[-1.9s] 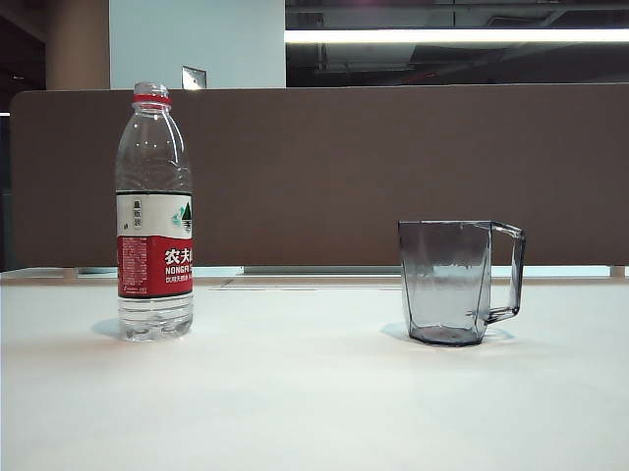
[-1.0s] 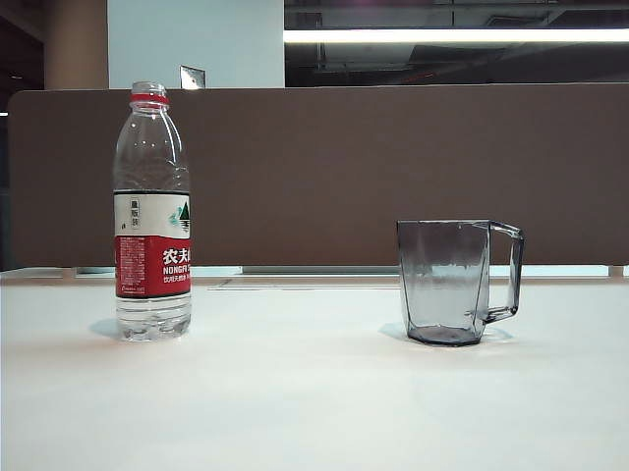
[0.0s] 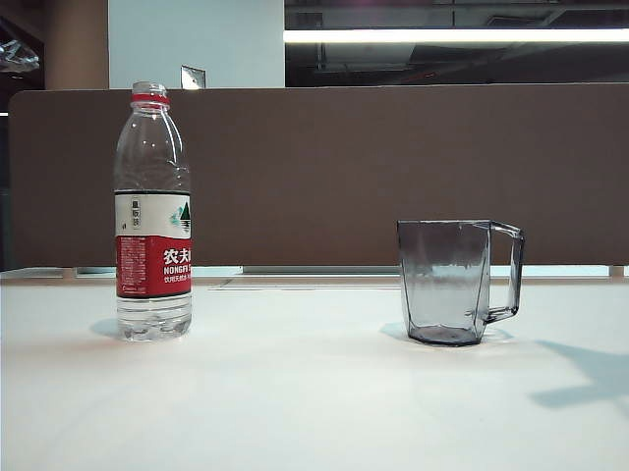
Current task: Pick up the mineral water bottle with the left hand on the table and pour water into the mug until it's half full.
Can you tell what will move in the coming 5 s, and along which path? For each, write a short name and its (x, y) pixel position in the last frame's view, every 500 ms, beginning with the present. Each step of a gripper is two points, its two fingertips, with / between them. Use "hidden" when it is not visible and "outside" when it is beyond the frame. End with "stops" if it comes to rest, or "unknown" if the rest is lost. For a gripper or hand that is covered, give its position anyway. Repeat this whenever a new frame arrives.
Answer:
robot's left gripper: (21, 59)/(22, 59) (46, 91)/(48, 91) (58, 104)/(69, 100) (43, 138)/(117, 123) (61, 147)/(133, 136) (77, 160)/(147, 149) (109, 170)/(177, 162) (119, 205)/(187, 200) (113, 205)/(181, 200) (123, 219)/(190, 215) (125, 217)/(191, 214)
robot's right gripper: outside (554, 1)/(554, 1) (554, 8)/(554, 8) stops

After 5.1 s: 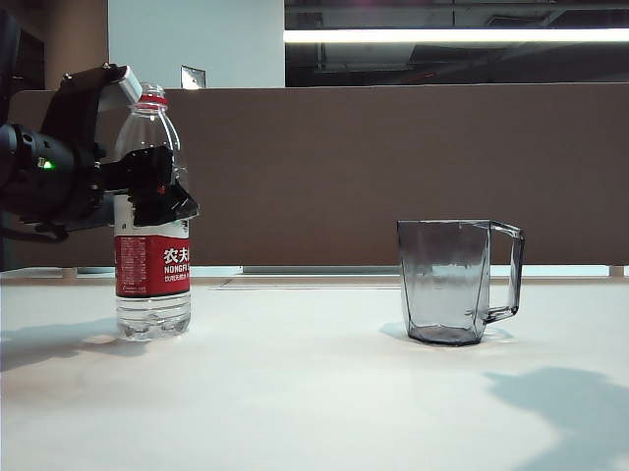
water bottle with red label: (151, 214) (149, 215) (159, 212) (240, 175) (309, 178) (353, 180) (355, 186) (358, 193) (359, 193) stops
robot's left gripper: (127, 217)/(189, 214) (145, 216)/(172, 214) (158, 213)/(185, 211) (238, 176)/(262, 176) (302, 183)/(325, 186) (349, 194)/(370, 204) (354, 188)/(374, 201) (357, 189)/(370, 209) (358, 188)/(369, 210) (361, 184)/(370, 208) (366, 186)/(369, 213)
robot's right gripper: (552, 10)/(552, 10) (552, 10)/(552, 10) (552, 10)/(552, 10) (552, 10)/(552, 10) (552, 10)/(552, 10) (552, 10)/(552, 10) (552, 10)/(552, 10) (552, 10)/(552, 10) (556, 20)/(556, 20) (559, 26)/(559, 26) (559, 26)/(559, 26)

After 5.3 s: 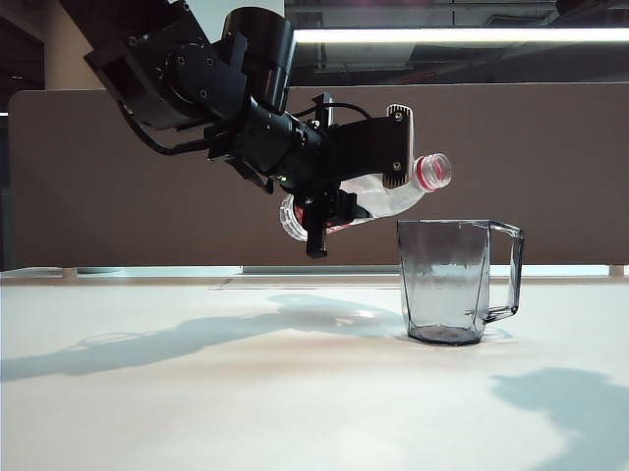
water bottle with red label: (363, 195) (362, 197) (361, 200) (355, 199) (355, 197) (355, 196) (355, 196) (356, 195) (356, 194) (355, 193) (352, 187)

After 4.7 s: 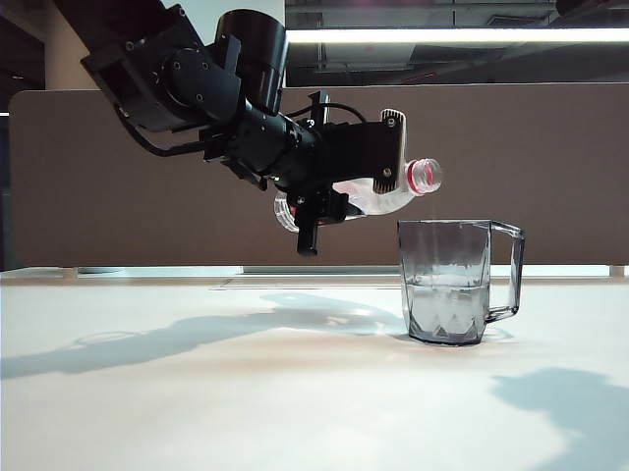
water bottle with red label: (355, 192) (327, 175) (267, 148) (208, 121) (164, 160) (143, 188) (144, 195) (145, 203) (146, 215) stops
robot's left gripper: (361, 183)/(359, 211) (345, 157)/(356, 179) (283, 116)/(302, 127) (205, 116)/(229, 120) (162, 157)/(188, 159) (138, 179)/(165, 180) (143, 200)/(170, 202) (142, 201)/(170, 202) (143, 216)/(172, 214) (125, 201)/(189, 194) (100, 211)/(168, 204)

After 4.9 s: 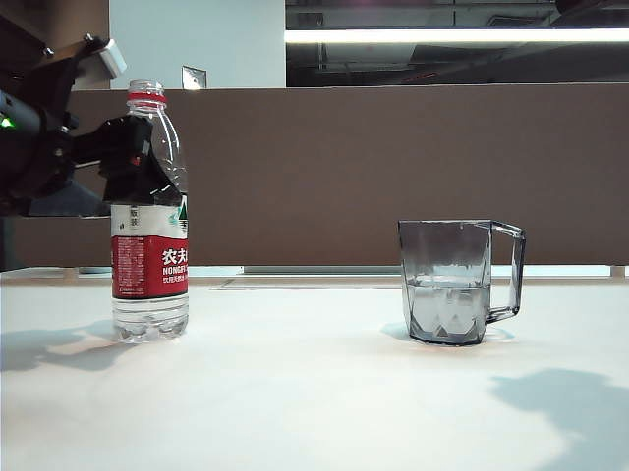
robot's left gripper: (104, 210)/(172, 204) (74, 215)/(141, 208) (68, 168)/(69, 167) (9, 134)/(10, 134) outside outside outside outside stops
robot's right gripper: (559, 24)/(559, 24) (559, 24)/(559, 24) (559, 24)/(559, 24) (559, 24)/(559, 24) (559, 24)/(559, 24) (559, 24)/(559, 24) (559, 24)/(559, 24) (559, 24)/(559, 24) (559, 24)/(559, 24) (593, 30)/(593, 30) outside

